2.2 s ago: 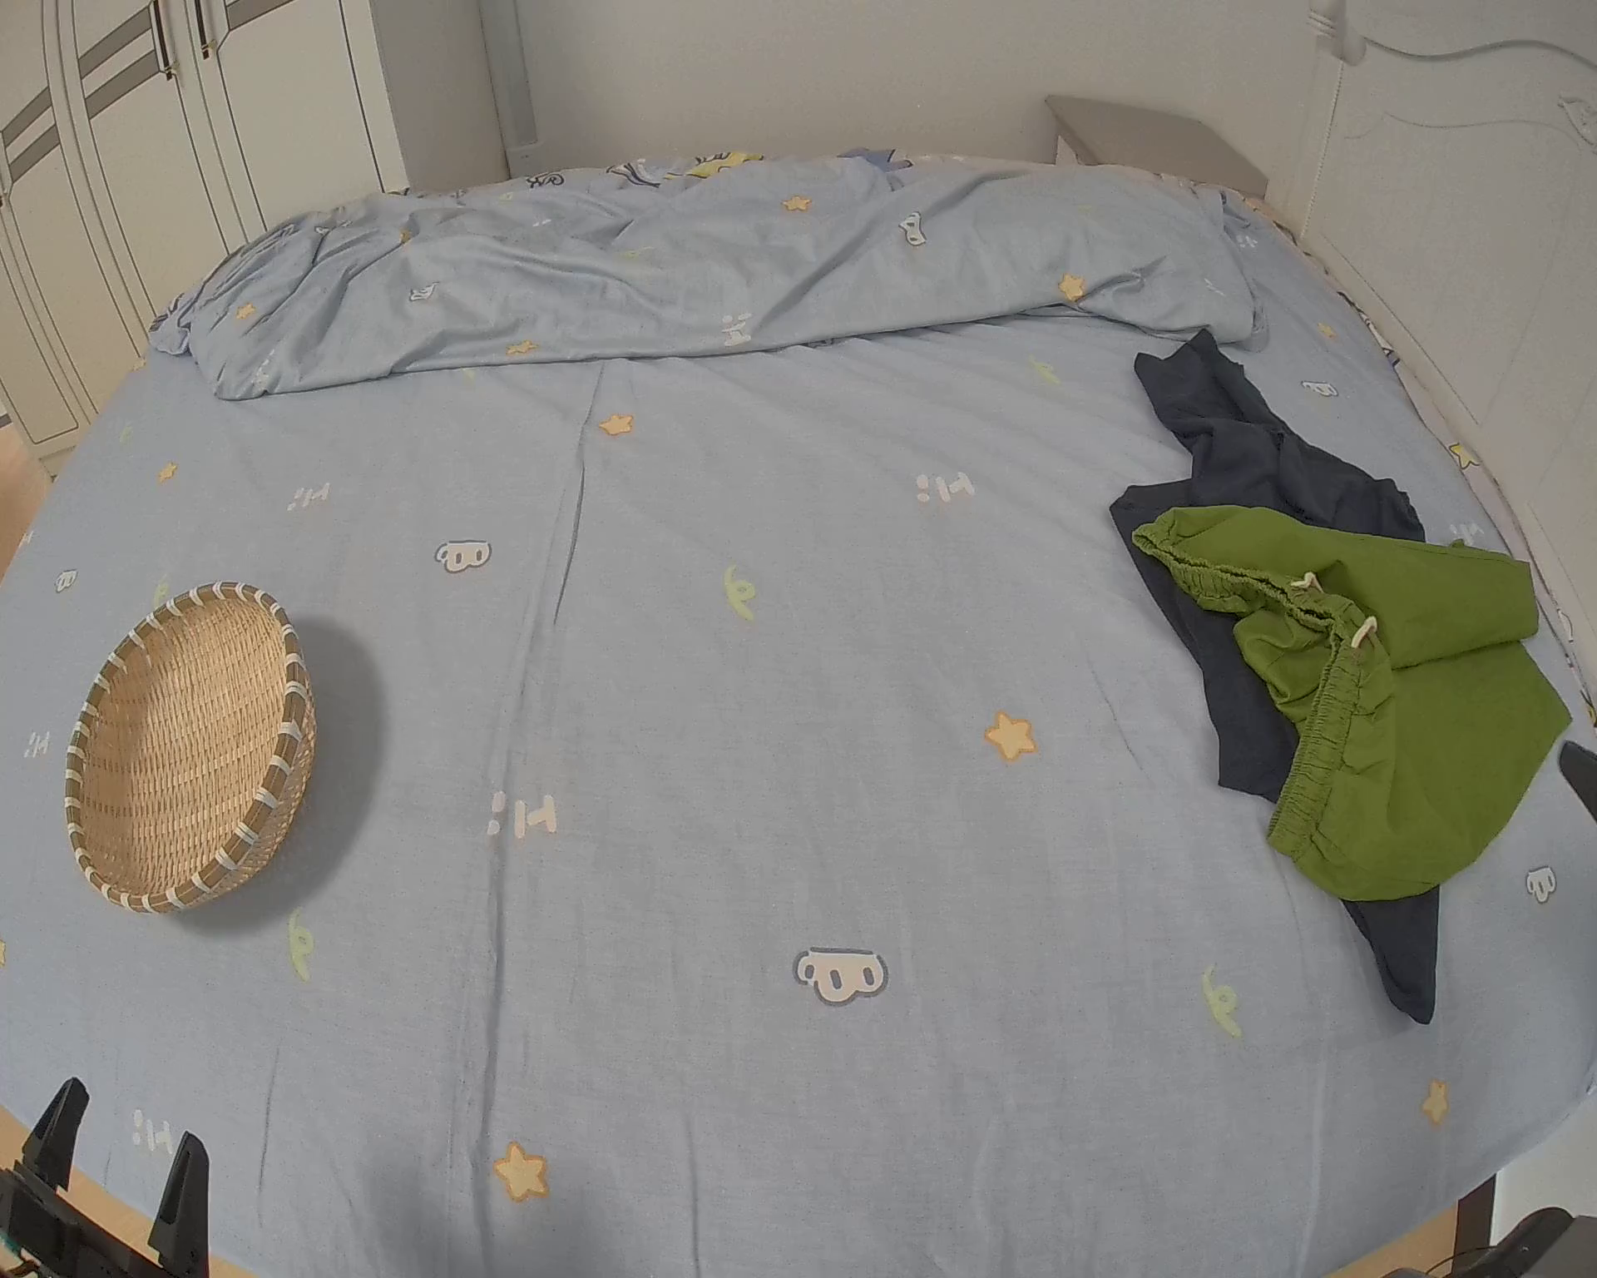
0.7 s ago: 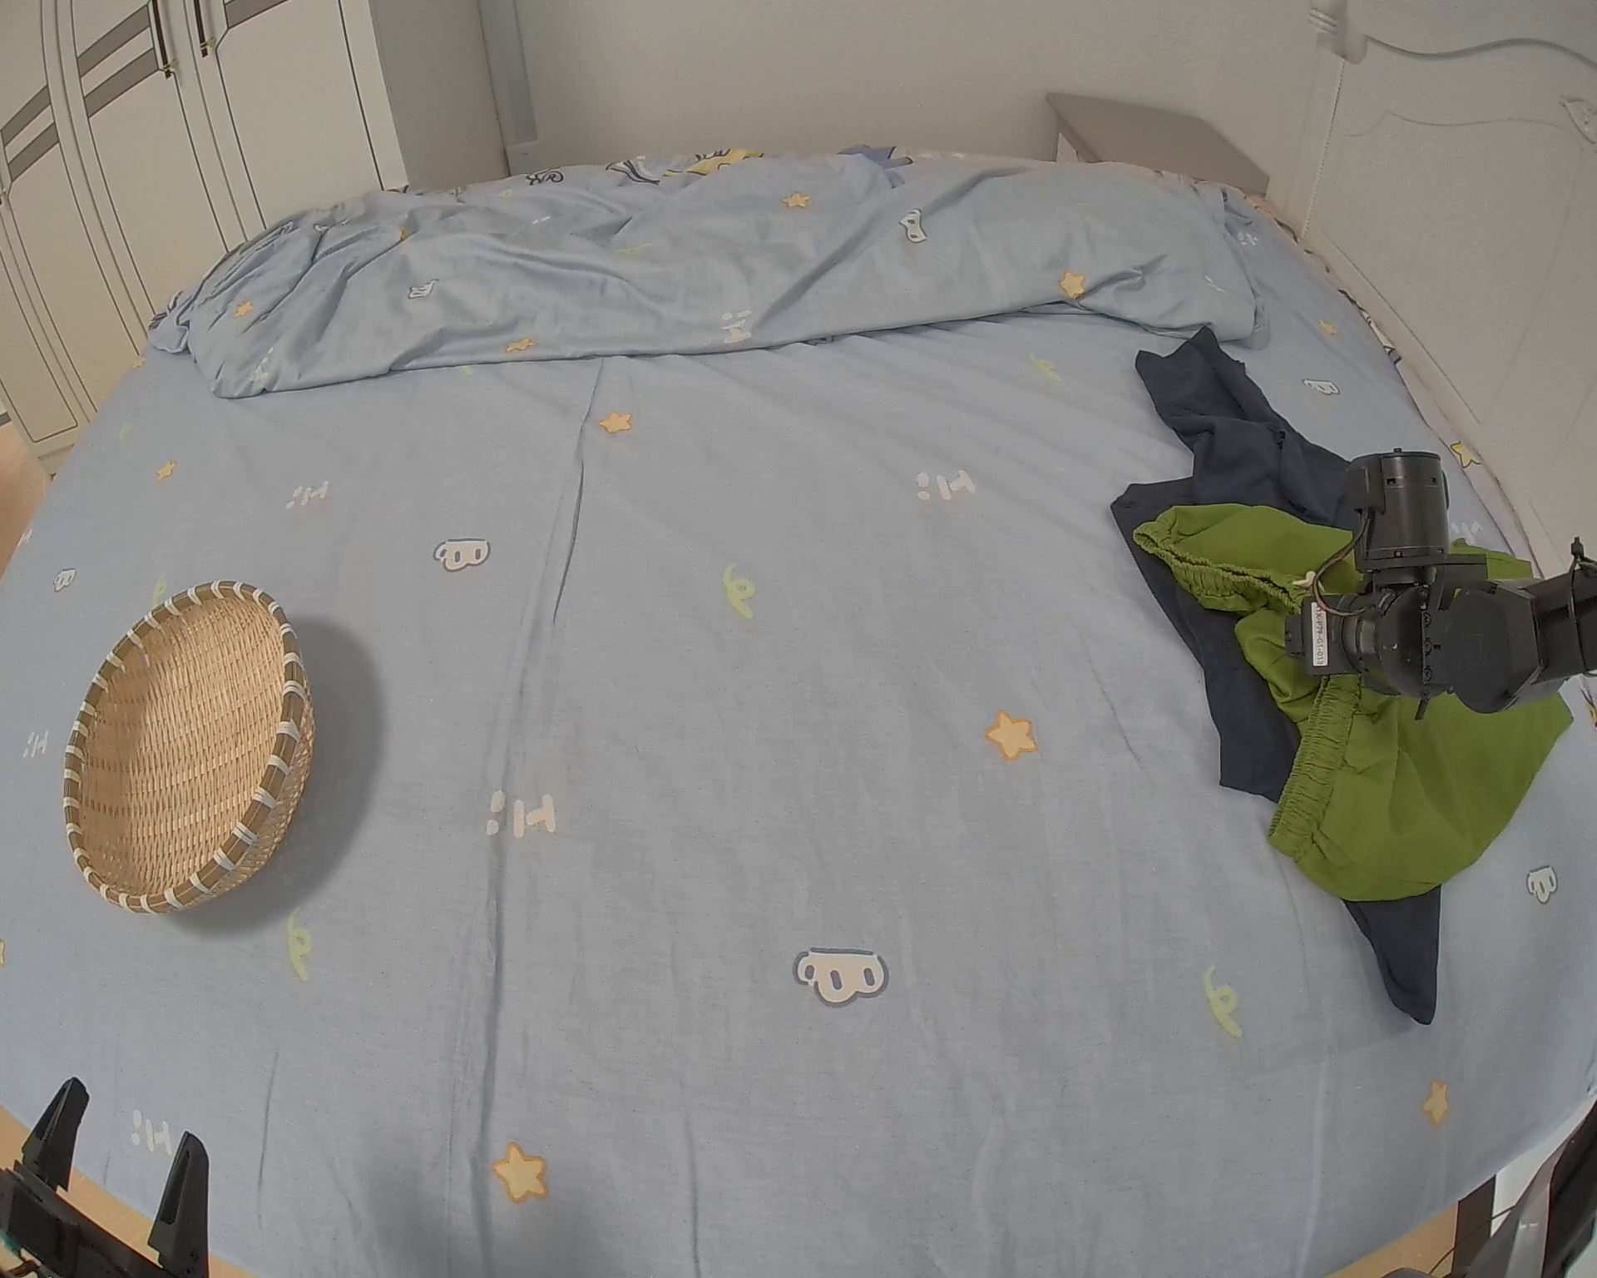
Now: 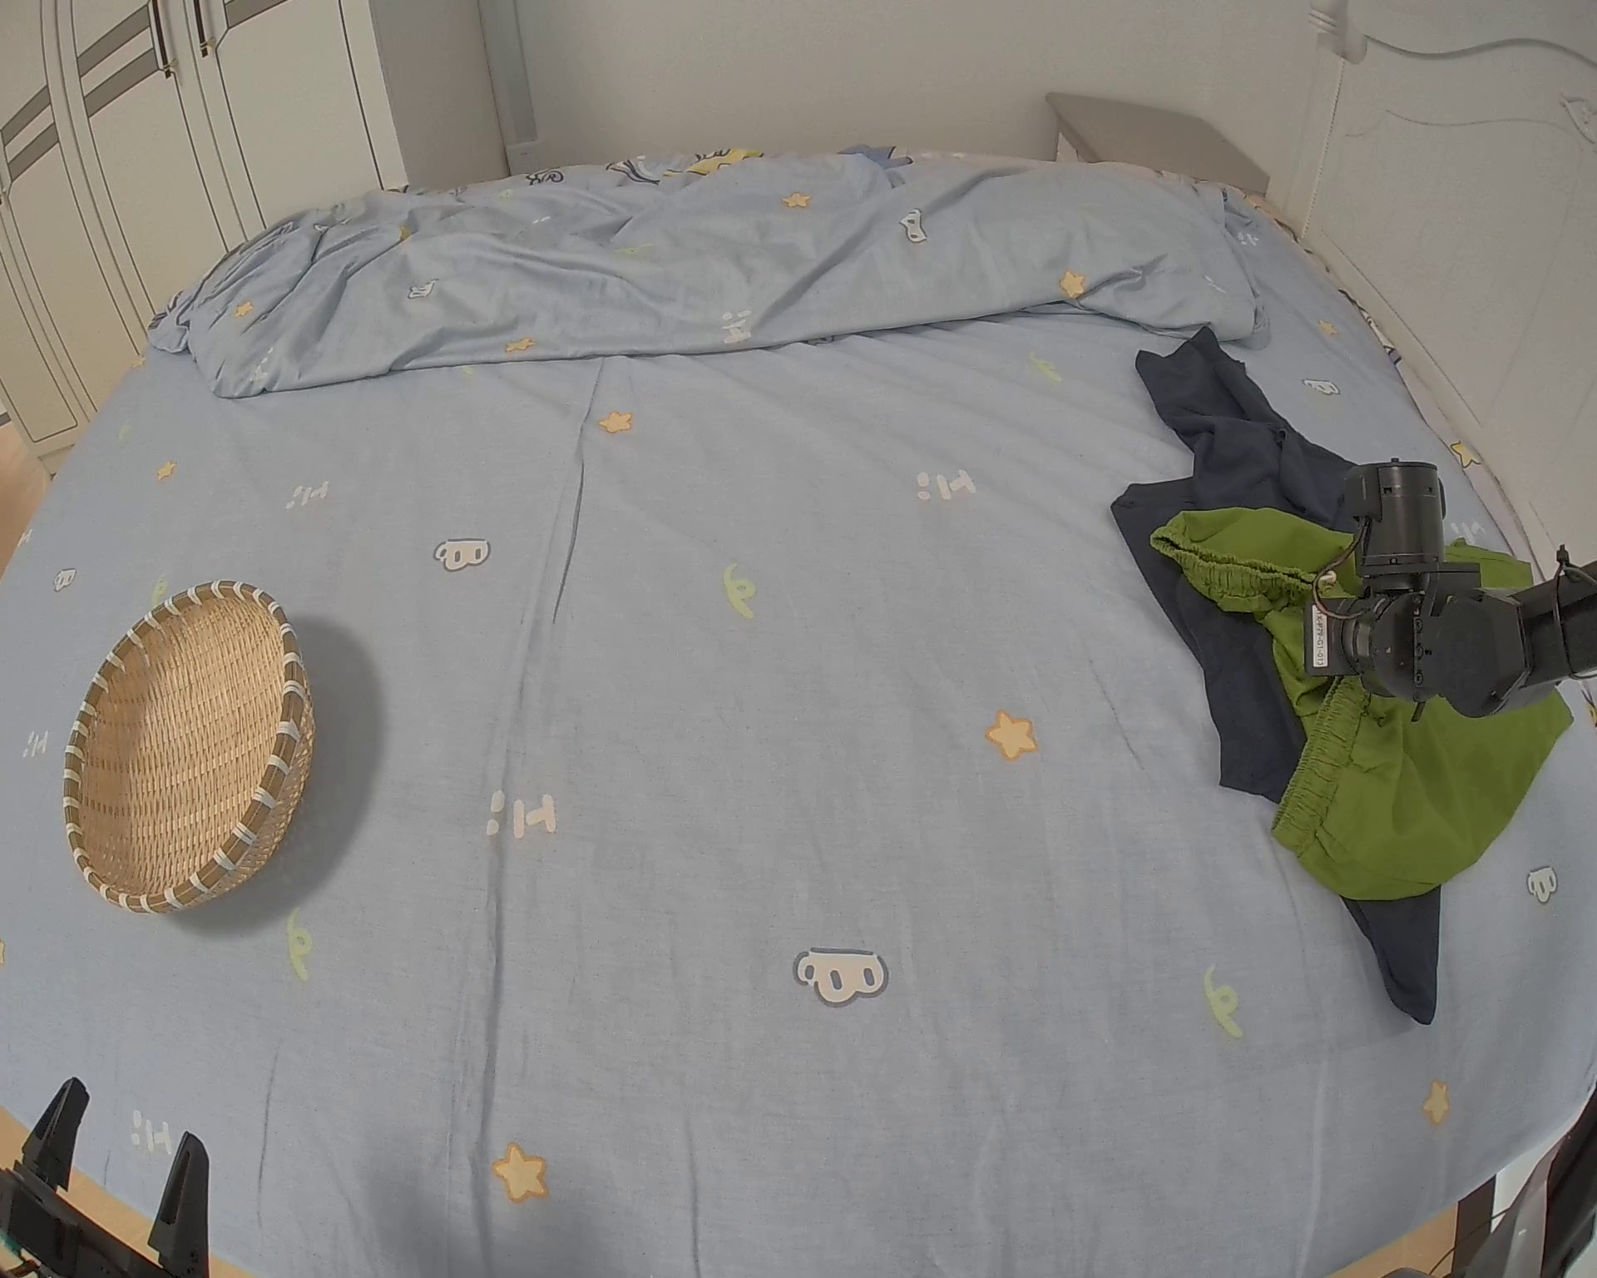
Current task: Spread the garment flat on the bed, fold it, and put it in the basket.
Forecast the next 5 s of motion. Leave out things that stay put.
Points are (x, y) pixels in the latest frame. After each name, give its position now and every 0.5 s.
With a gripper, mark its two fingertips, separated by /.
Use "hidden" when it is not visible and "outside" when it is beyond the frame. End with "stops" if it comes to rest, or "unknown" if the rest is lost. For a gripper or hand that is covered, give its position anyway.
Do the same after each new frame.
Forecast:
green drawstring shorts: (1392, 681) (1396, 687) (1392, 665) (1268, 661) (1022, 756) (823, 866) (803, 891) stops
robot's left gripper: (70, 1071)/(180, 1130) (70, 1071)/(180, 1130) (70, 1071)/(180, 1130) (70, 1071)/(180, 1130) (70, 1071)/(181, 1130) (70, 1071)/(181, 1130) (65, 1065)/(180, 1129) outside (224, 971)/(269, 990) (377, 1110)/(453, 1131) (370, 1088)/(454, 1157)
robot's right gripper: (1337, 636)/(1355, 634) (1339, 631)/(1350, 629) (1297, 602)/(1309, 602) (1179, 478)/(1192, 482) (712, 502)/(735, 515) (509, 733)/(533, 738) (431, 794)/(625, 810) (588, 665)/(778, 707) (1038, 653)/(1159, 719) (1209, 686)/(1297, 743) (1229, 684)/(1313, 742)

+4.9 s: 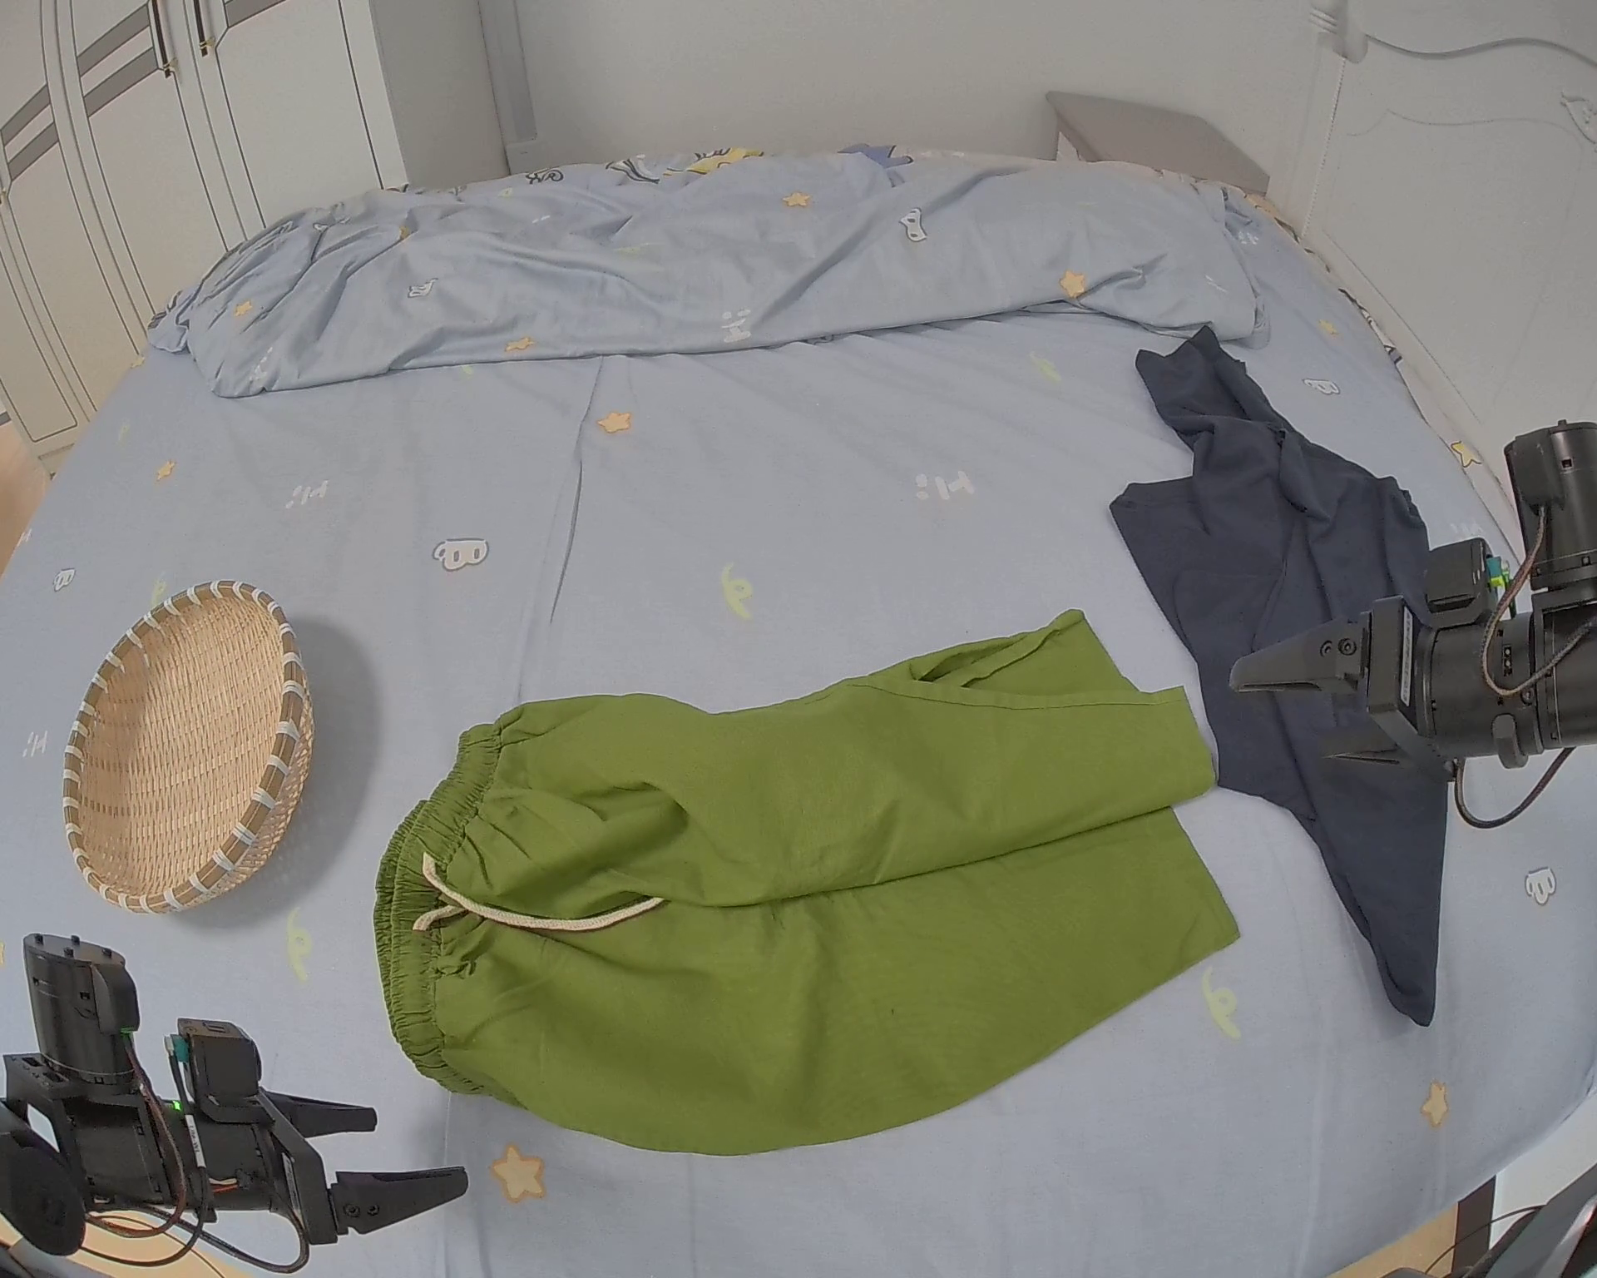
green drawstring shorts: (803, 891) (803, 891) (803, 891) (801, 892) (789, 896) (775, 899) (759, 899) (759, 899) (761, 902) (763, 905) (775, 929)
robot's left gripper: (367, 1100)/(452, 1164) (391, 1033)/(474, 1095) (424, 1037)/(502, 1101) (437, 1020)/(503, 1078) (462, 1059)/(470, 1066) (412, 1101)/(419, 1102) (379, 1064)/(384, 1063) (382, 1074)/(388, 1075) (386, 1078)/(391, 1079) (385, 1080)/(391, 1081) (366, 1062)/(372, 1062)
robot's right gripper: (1227, 687)/(1312, 745) (1234, 672)/(1316, 731) (1233, 684)/(1315, 741) (1233, 689)/(1315, 745) (1233, 692)/(1315, 748) (1222, 754)/(1306, 794) (1181, 895)/(1253, 906) (1135, 948)/(1186, 958) (1118, 950)/(1161, 963) (1148, 963)/(1151, 964) (1197, 1030)/(1202, 1029)

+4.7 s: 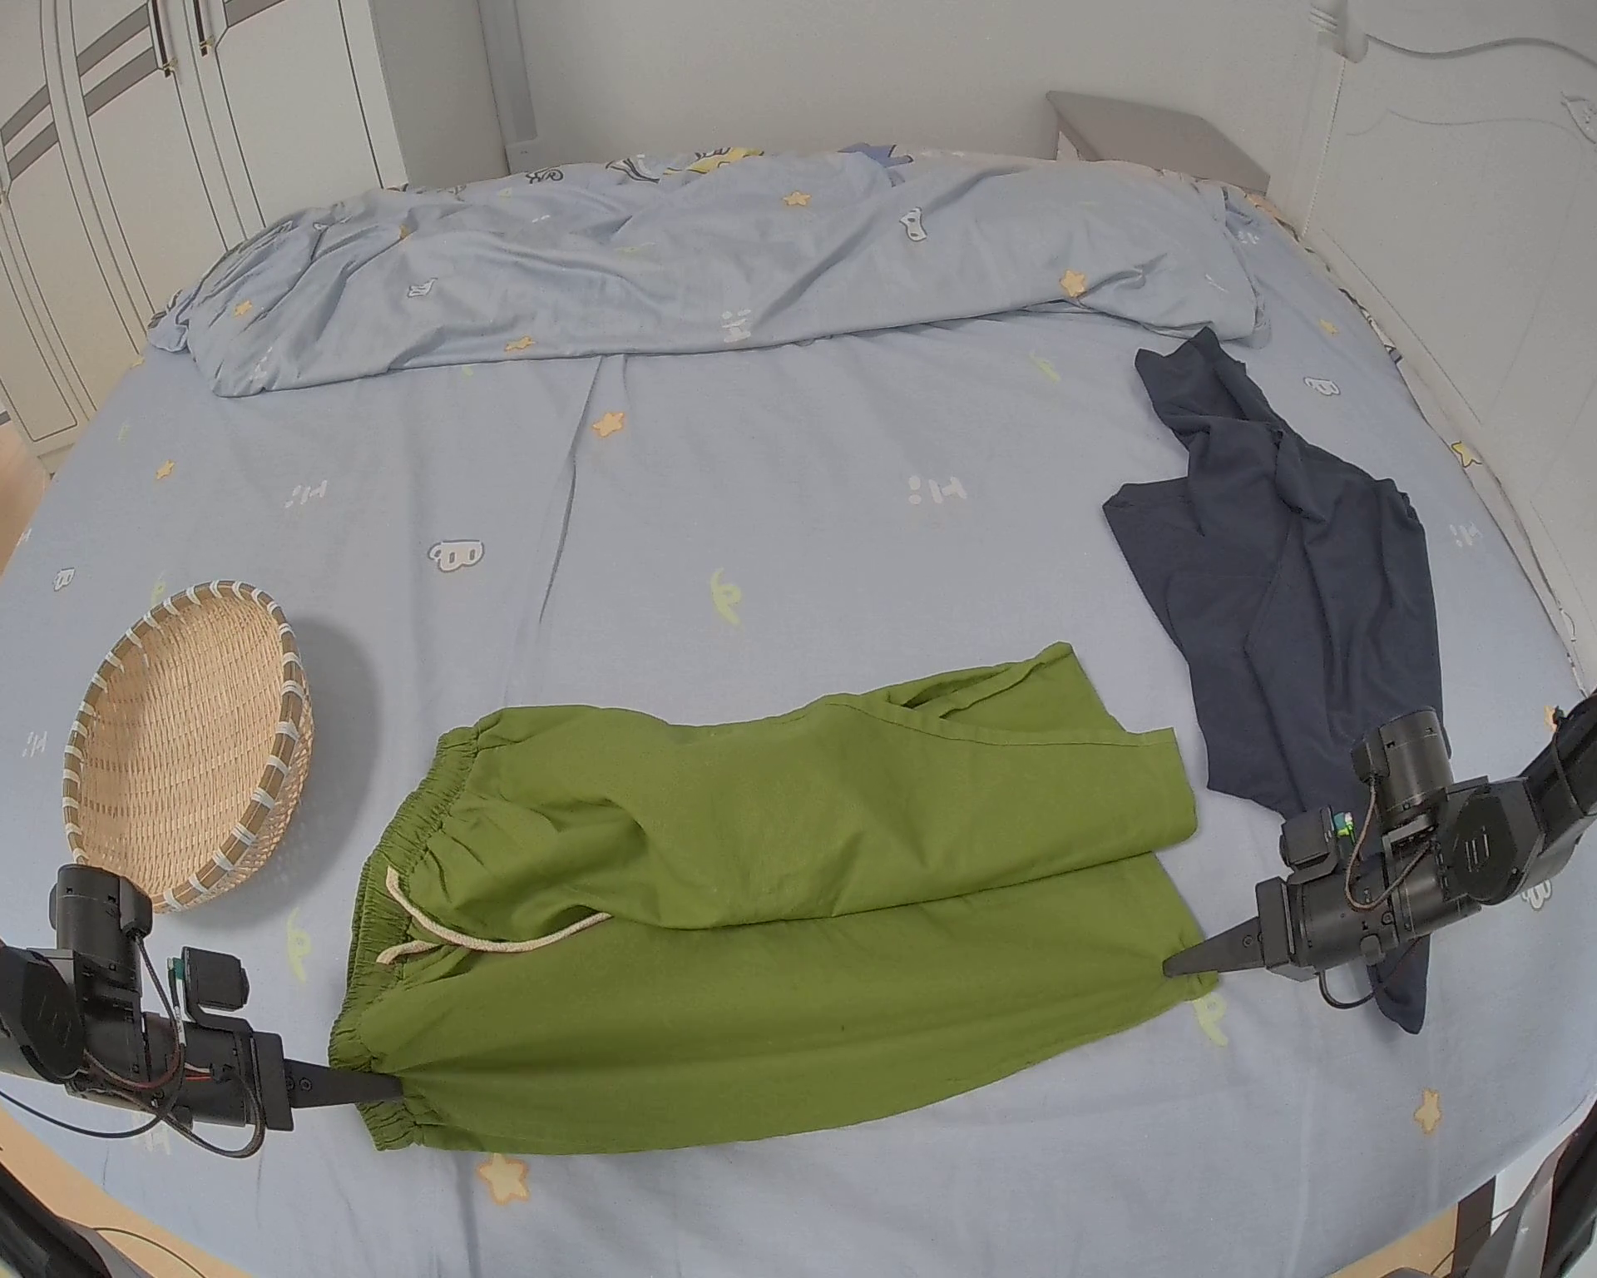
green drawstring shorts: (764, 906) (782, 943) (796, 979) stops
robot's left gripper: (380, 1073)/(385, 1073) (365, 1058)/(370, 1058) (373, 1084)/(378, 1085) (380, 1104)/(385, 1104) (370, 1108)/(408, 1111) (336, 1074)/(383, 1074) (315, 921)/(368, 902) (394, 687)/(468, 639) (476, 741)/(551, 700) (513, 761)/(554, 741) (519, 745)/(525, 741)
robot's right gripper: (1166, 970)/(1170, 971) (1207, 1057)/(1212, 1056) (1214, 1144)/(1219, 1142) (1196, 1150)/(1201, 1148) (1170, 1176)/(1209, 1156) (1177, 1131)/(1241, 1087) (1226, 988)/(1304, 950) (1236, 791)/(1302, 784) (1230, 806)/(1296, 800) (1230, 807)/(1296, 801) (1233, 818)/(1298, 814)

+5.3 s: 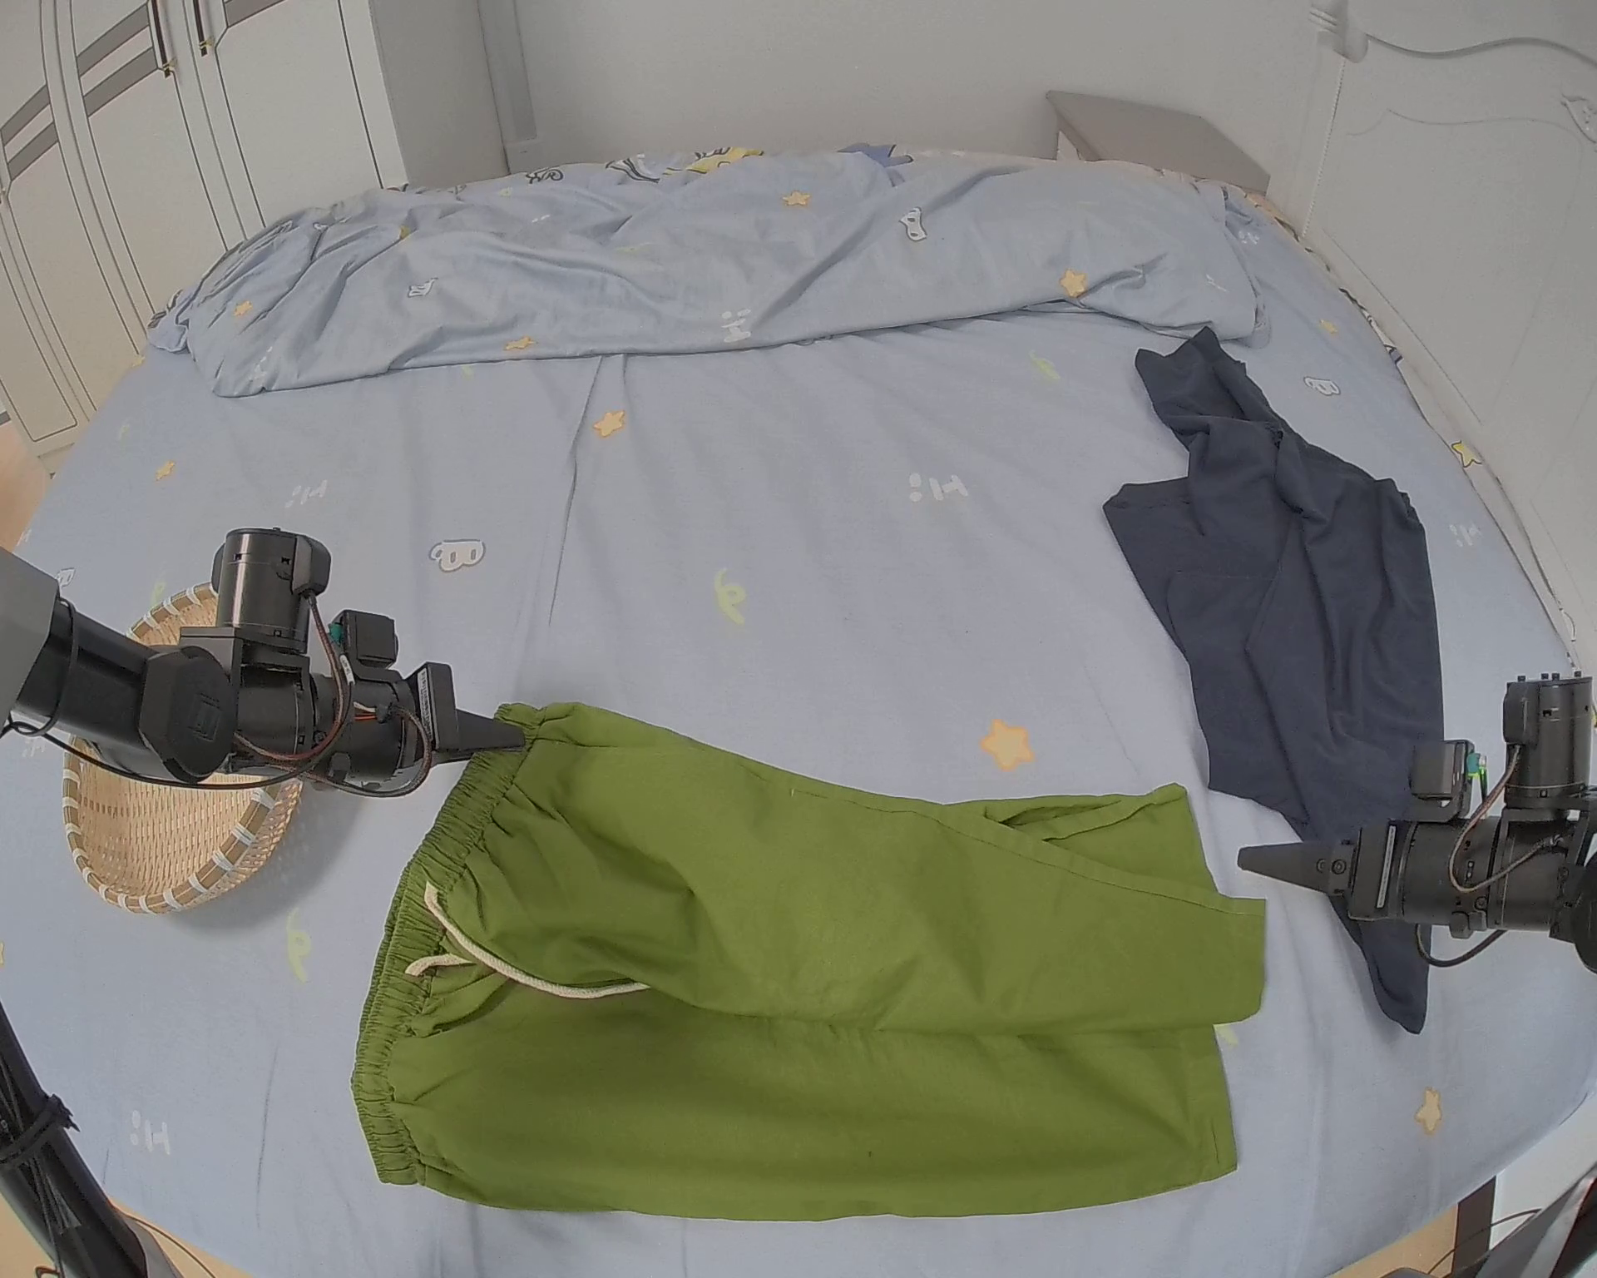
green drawstring shorts: (794, 986) (794, 985) (794, 979) (796, 958) (797, 936) (797, 909) (794, 871) (794, 856) stops
robot's left gripper: (505, 727)/(512, 723) (506, 722)/(513, 718) (505, 721)/(512, 717) (504, 721)/(511, 717) (455, 680)/(462, 676) (409, 637)/(416, 633) (371, 610)/(377, 606) (372, 612)/(378, 607) (378, 610)/(385, 606) (372, 602)/(378, 598) (382, 612)/(389, 608)
robot's right gripper: (1234, 864)/(1299, 865) (1180, 938)/(1248, 933) (1183, 928)/(1241, 925) (1223, 914)/(1228, 913) (1221, 814)/(1226, 813) (1188, 553)/(1195, 553) (1079, 480)/(1088, 479) (1068, 457)/(1076, 457) (1069, 455)/(1077, 455) (1052, 459)/(1060, 459) (1036, 481)/(1045, 480)

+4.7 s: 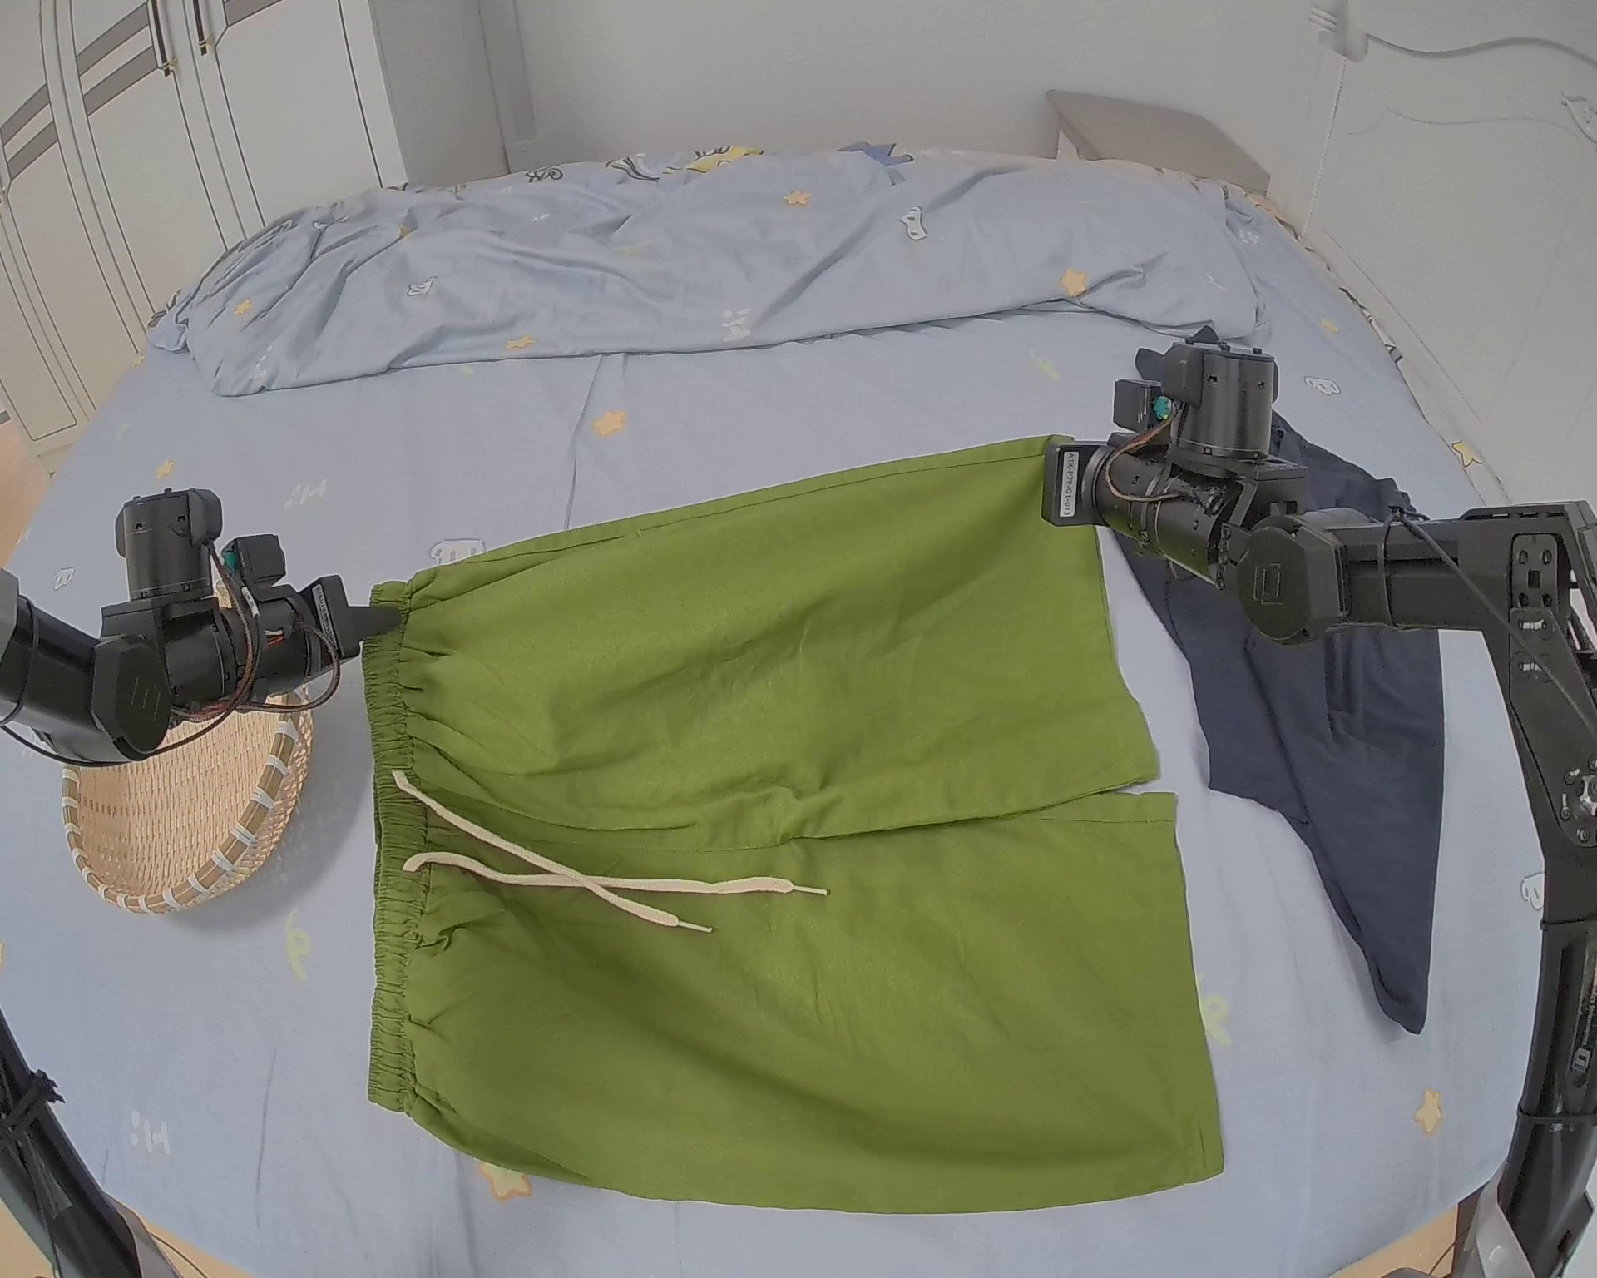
green drawstring shorts: (786, 844) (785, 856) (783, 866) (783, 866) (783, 866) (783, 866) (783, 866) (783, 866) (783, 866) (776, 872) (771, 876)
robot's left gripper: (379, 607)/(385, 603) (383, 614)/(389, 611) (351, 615)/(430, 584) (329, 597)/(413, 561) (352, 837)/(418, 789) (398, 1108)/(461, 1092) (391, 1135)/(452, 1111) (393, 1082)/(452, 1053) (408, 1070)/(414, 1067) (353, 1069)/(358, 1067) (352, 1089)/(357, 1088)
robot's right gripper: (1046, 465)/(1054, 464) (1027, 493)/(1036, 492) (973, 503)/(1080, 494) (1023, 507)/(1133, 502) (1110, 738)/(1214, 729) (1189, 876)/(1273, 861) (1201, 875)/(1282, 860) (1199, 877)/(1281, 862) (1199, 880)/(1280, 865) (1196, 981)/(1275, 956) (1165, 1160)/(1220, 1129)

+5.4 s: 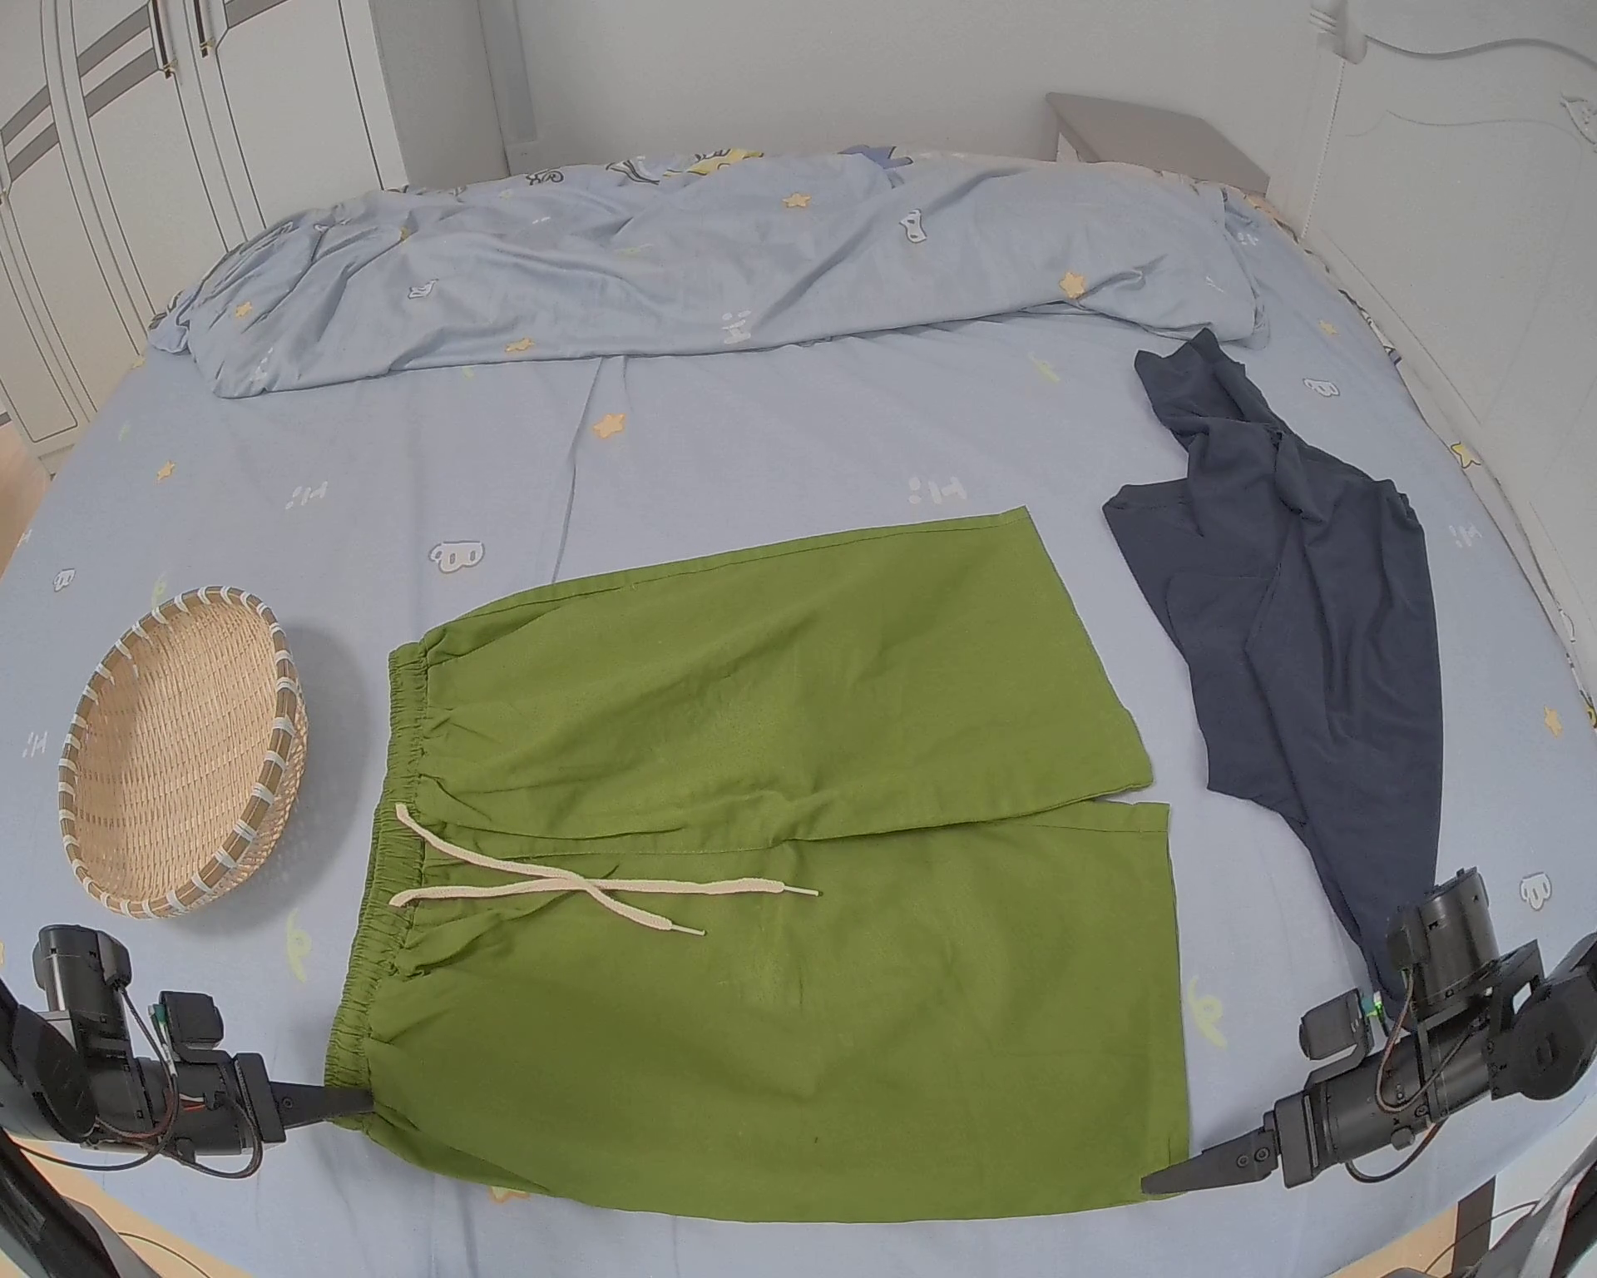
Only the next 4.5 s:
green drawstring shorts: (771, 876) (771, 876) (773, 878) (780, 886) (779, 873) (779, 801) (783, 701) (791, 684) stops
robot's left gripper: (353, 1089)/(358, 1087) (362, 1096)/(367, 1094) (363, 1097)/(368, 1096) (359, 1097)/(364, 1095) (349, 1076)/(353, 1070) (272, 808)/(276, 798) (323, 656)/(327, 644) (337, 638)/(341, 625) stops
robot's right gripper: (1139, 1189)/(1196, 1160) (1109, 1195)/(1166, 1164) (1110, 1197)/(1136, 1183) (1171, 1210)/(1175, 1208) (1163, 1153)/(1168, 1151) (1203, 896)/(1207, 895) (1173, 591)/(1179, 596) (1080, 482)/(1089, 486) (1074, 494)/(1083, 497) (1069, 489)/(1077, 491)

